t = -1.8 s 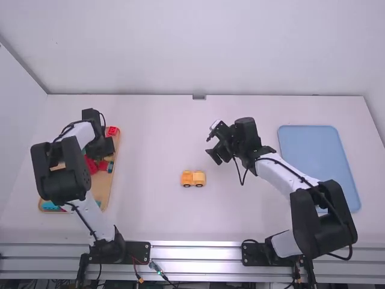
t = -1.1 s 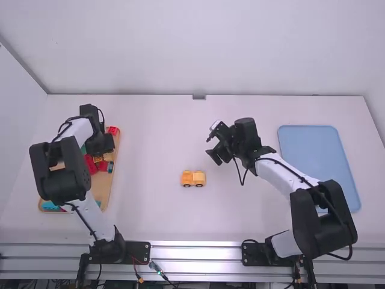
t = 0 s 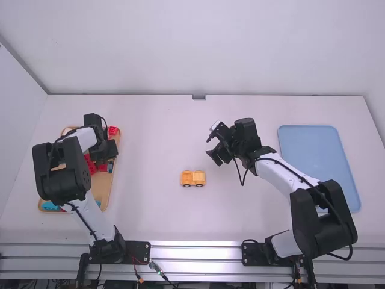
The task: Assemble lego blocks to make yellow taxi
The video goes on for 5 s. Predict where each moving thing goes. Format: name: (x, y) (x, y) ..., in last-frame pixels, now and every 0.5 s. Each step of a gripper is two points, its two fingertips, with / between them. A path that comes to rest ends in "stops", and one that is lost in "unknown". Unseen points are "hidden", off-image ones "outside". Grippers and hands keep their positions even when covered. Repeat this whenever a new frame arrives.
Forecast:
yellow lego block: (108, 158) (108, 158) hidden hidden hidden (184, 136) (189, 136) (192, 136) (192, 137) (195, 136) (198, 136)
robot's left gripper: (107, 158)/(114, 156) (108, 158)/(114, 157) (105, 149)/(110, 148) (119, 125)/(125, 125) (170, 128)/(174, 130) (183, 133)/(187, 136) (186, 134)/(190, 137) (189, 134)/(193, 137) (188, 134)/(192, 137) (182, 134)/(200, 149) (177, 124)/(185, 143)
robot's right gripper: (206, 152)/(221, 134) (206, 151)/(221, 133) (204, 143)/(221, 127) (195, 130)/(212, 115) (201, 128)/(213, 120) (188, 135)/(197, 127) (187, 134)/(194, 129) (186, 132)/(190, 129) (185, 132)/(189, 130) (188, 132)/(191, 130) (196, 132)/(197, 127)

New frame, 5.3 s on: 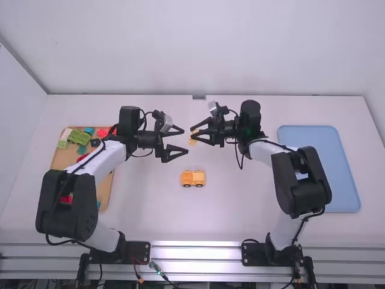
yellow lego block: (194, 138) (191, 140) (190, 141) (190, 140) hidden hidden hidden (160, 176) (162, 177) hidden hidden
robot's left gripper: (185, 132)/(188, 151) (188, 134)/(189, 151) (192, 137)/(194, 151) (191, 138)/(192, 146) (191, 140)/(192, 145) (178, 149)/(181, 152) (158, 168)/(164, 168) (159, 179)/(164, 174) (162, 182)/(163, 175) (163, 182)/(164, 176) (165, 181)/(166, 172)
robot's right gripper: (192, 136)/(191, 131) (188, 141)/(187, 135) (188, 141)/(187, 135) (188, 142)/(187, 136) (189, 145)/(187, 131) (205, 131)/(208, 115) (209, 122)/(218, 110) (209, 122)/(218, 111) stops

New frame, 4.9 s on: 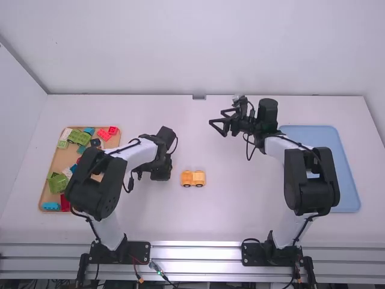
robot's left gripper: (165, 179)/(166, 173) (166, 188)/(168, 166) (158, 171)/(175, 153) (157, 135)/(176, 148) (161, 142)/(159, 165) (166, 155)/(164, 178) (168, 163)/(166, 185) (168, 170)/(167, 184) (167, 172)/(167, 180) (168, 174)/(167, 182) (171, 167)/(170, 182)
robot's right gripper: (210, 122)/(220, 112) (210, 122)/(220, 112) (210, 122)/(220, 112) (210, 122)/(220, 112) (208, 129)/(215, 116) (196, 156)/(199, 137) (194, 173)/(193, 149) (195, 173)/(198, 151) (193, 170)/(198, 149) (194, 171)/(198, 151) (196, 181)/(200, 158)

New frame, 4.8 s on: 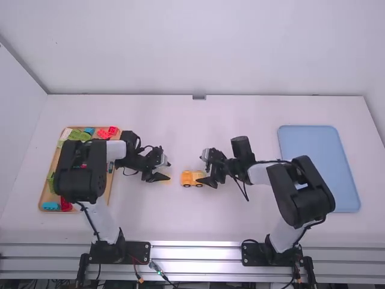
yellow lego block: (166, 179) (165, 179) (166, 178) (166, 175) (174, 172) (184, 175) (186, 175) (186, 176) stops
robot's left gripper: (171, 166)/(170, 179) (168, 169)/(167, 184) (169, 174)/(170, 184) (169, 175)/(169, 181) (177, 168)/(177, 175) (190, 171)/(189, 178) (189, 172)/(189, 179) (189, 174)/(189, 181) (189, 174)/(189, 181) (193, 174)/(193, 181) (192, 173)/(192, 180)
robot's right gripper: (196, 180)/(200, 158) (196, 180)/(200, 158) (196, 180)/(200, 158) (196, 180)/(200, 158) (196, 181)/(200, 159) (196, 189)/(197, 168) (195, 189)/(195, 169) (193, 188)/(194, 170) stops

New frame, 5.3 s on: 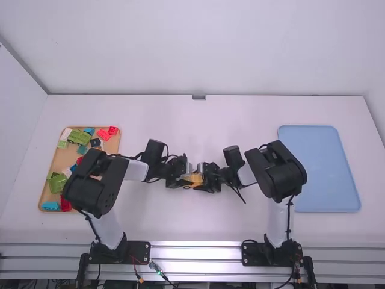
yellow lego block: (188, 178) (188, 177) (188, 178) (187, 178) (187, 177) (188, 174) (188, 171) stops
yellow lego car base: (193, 181) (193, 181) (193, 181) (193, 181) (193, 180) (193, 177) (194, 175) stops
robot's left gripper: (193, 171)/(193, 184) (190, 167)/(190, 167) (192, 179)/(192, 179) (193, 179)/(193, 179) (192, 167)/(192, 167) (166, 124)/(176, 145) (136, 124)/(154, 133) (118, 134)/(141, 134) (84, 148)/(107, 139) (91, 154)/(103, 148) (95, 158)/(102, 155)
robot's right gripper: (194, 187)/(193, 174) (194, 187)/(194, 173) (194, 187)/(194, 173) (195, 187)/(195, 173) (194, 187)/(194, 173) (194, 180)/(195, 167) (200, 184)/(201, 163) (213, 169)/(218, 146) (208, 167)/(213, 143) stops

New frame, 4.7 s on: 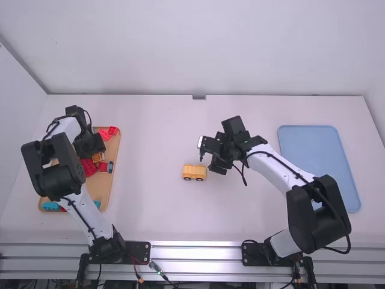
orange-yellow studded lego brick: (96, 155) (97, 156) (97, 157) (98, 158) (98, 159) (98, 158) (97, 158) (97, 158) (97, 158) (120, 123) (144, 121)
robot's left gripper: (92, 156)/(103, 152) (95, 158)/(102, 155) (95, 161)/(103, 157) (95, 161)/(104, 157) (96, 163)/(103, 160) (93, 156)/(100, 153) (94, 160)/(104, 156) (95, 161)/(103, 158) (96, 161)/(102, 158) (108, 128)/(115, 127) (170, 125)/(173, 130)
robot's right gripper: (208, 166)/(213, 143) (208, 166)/(213, 142) (208, 166)/(213, 142) (208, 166)/(213, 142) (208, 165)/(213, 142) (208, 166)/(213, 142) (208, 166)/(213, 142) (208, 166)/(213, 142) (206, 161)/(212, 137) (197, 141)/(210, 121) (196, 135)/(202, 114)

